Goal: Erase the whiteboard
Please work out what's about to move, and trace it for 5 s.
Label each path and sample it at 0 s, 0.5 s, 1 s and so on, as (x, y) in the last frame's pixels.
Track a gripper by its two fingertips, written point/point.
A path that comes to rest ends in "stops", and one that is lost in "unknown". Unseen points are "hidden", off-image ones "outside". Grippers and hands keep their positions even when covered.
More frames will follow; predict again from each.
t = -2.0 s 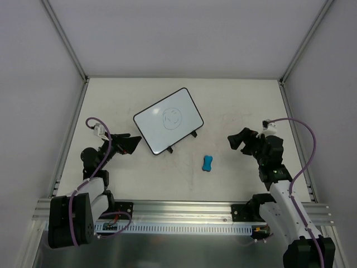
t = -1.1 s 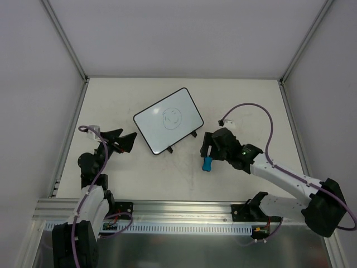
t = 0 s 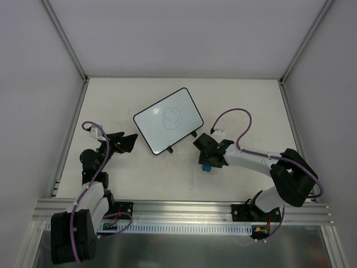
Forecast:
blue bone-shaped eraser: (208, 163) (208, 163) (208, 161) (208, 154) (205, 144) (199, 135) (192, 127) (183, 121) (175, 119) (168, 119) (160, 118)
robot's left gripper: (124, 131)/(136, 134) (125, 132)/(137, 134) (125, 132)/(137, 134) (132, 138)/(141, 138) (136, 136)/(143, 135) (138, 129)/(143, 127) (144, 125)/(146, 124) (145, 126)/(147, 125) stops
robot's right gripper: (204, 161)/(213, 163) (206, 161)/(211, 162) (206, 161)/(211, 162) (207, 155)/(212, 155) (205, 141)/(210, 141) (199, 131)/(203, 131) (190, 124)/(194, 124) (182, 118)/(186, 117) (175, 117)/(179, 117) (167, 119)/(171, 118) (159, 117)/(162, 115)

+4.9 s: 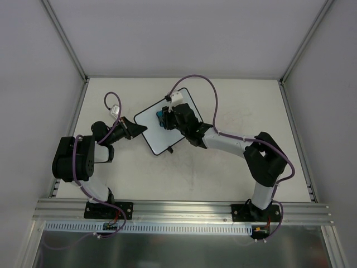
blue bone-shaped eraser: (161, 118) (157, 118) (156, 116) (166, 107) (185, 108) (191, 109) (174, 113) (162, 117) (155, 118) (170, 115) (191, 115)
robot's right gripper: (160, 118)/(164, 116) (157, 117)/(161, 116) (156, 116)/(160, 114) (167, 104)/(170, 104) (188, 105)/(192, 106) (192, 106)/(195, 108) (174, 111)/(178, 110) (157, 117)/(161, 115) (155, 118)/(158, 116) (170, 113)/(174, 113) (192, 113)/(195, 115)

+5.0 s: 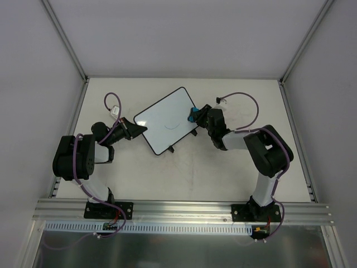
blue bone-shaped eraser: (192, 115) (192, 115) (177, 122) (158, 129) (152, 131) (158, 128) (176, 118) (191, 119) (201, 123) (211, 126) (215, 130)
robot's right gripper: (193, 113)/(196, 115) (191, 114)/(194, 115) (176, 121)/(179, 121) (155, 130)/(159, 128) (151, 132)/(154, 130) (157, 127)/(161, 126) (176, 117)/(180, 117) (193, 116)/(196, 117) (202, 120)/(205, 122) (212, 127)/(215, 129) (214, 126)/(218, 127)

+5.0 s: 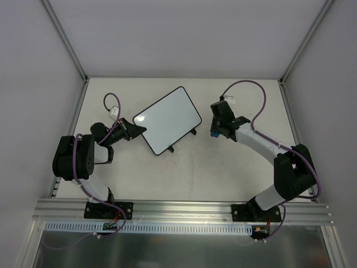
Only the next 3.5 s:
blue bone-shaped eraser: (215, 130) (217, 143) (218, 148) stops
robot's left gripper: (146, 128)/(146, 128) (146, 128)/(146, 128) (146, 128)/(146, 128) (144, 131)/(148, 131) (141, 131)/(147, 131) (119, 122)/(133, 126) (115, 138)/(130, 138) (116, 141)/(132, 141)
robot's right gripper: (214, 127)/(218, 127) (216, 146)/(220, 146) (211, 147)/(225, 147) (210, 146)/(225, 146) (211, 144)/(226, 144) (214, 136)/(230, 137) (223, 142)/(241, 142) (232, 144)/(252, 146)

